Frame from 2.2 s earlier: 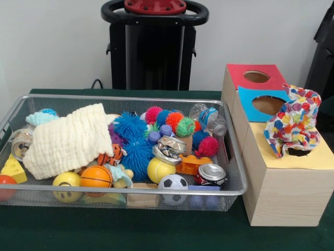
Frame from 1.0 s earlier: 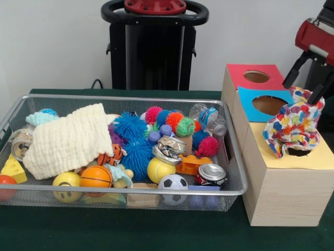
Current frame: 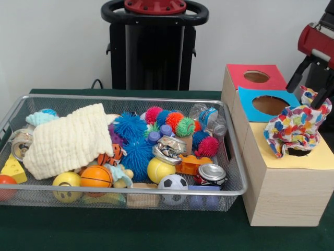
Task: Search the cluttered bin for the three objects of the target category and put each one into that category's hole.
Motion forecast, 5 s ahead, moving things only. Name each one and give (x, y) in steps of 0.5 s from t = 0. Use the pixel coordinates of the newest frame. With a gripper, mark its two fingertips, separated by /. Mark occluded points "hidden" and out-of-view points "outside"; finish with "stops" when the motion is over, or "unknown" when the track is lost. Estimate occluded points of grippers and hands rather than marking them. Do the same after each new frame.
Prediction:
crumpled polka-dot paper: (297, 124) (299, 124) (297, 126) (296, 128) (296, 128) (294, 130) (294, 132) (294, 135) (296, 138) (297, 139) (300, 139)
gripper: (306, 100)/(287, 88) (309, 103)/(289, 92) (303, 102)/(301, 101) (303, 106)/(303, 106) (302, 106)/(302, 106) (297, 108)/(297, 108) (294, 109)/(294, 109) (294, 119)/(294, 119) (302, 125)/(302, 125) (311, 129)/(311, 129) (315, 134)/(315, 134)

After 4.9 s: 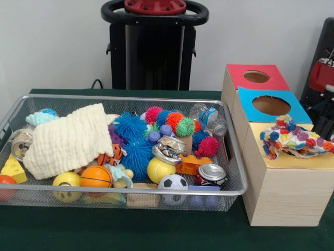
crumpled polka-dot paper: (300, 139) (303, 140) (307, 140) (308, 141) (310, 149) (310, 154) stops
gripper: (314, 133)/(314, 133) (318, 133)/(318, 133) (327, 129)/(327, 129) (329, 126)/(329, 126) (300, 121)/(300, 121) (285, 115)/(285, 115) (284, 113)/(284, 113) (283, 114)/(283, 114) (282, 109)/(264, 95) (274, 88)/(259, 73) (270, 71)/(255, 55)

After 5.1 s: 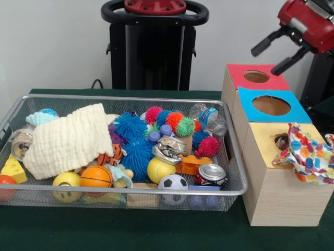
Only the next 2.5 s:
gripper: (269, 66)/(254, 50) outside outside outside outside outside

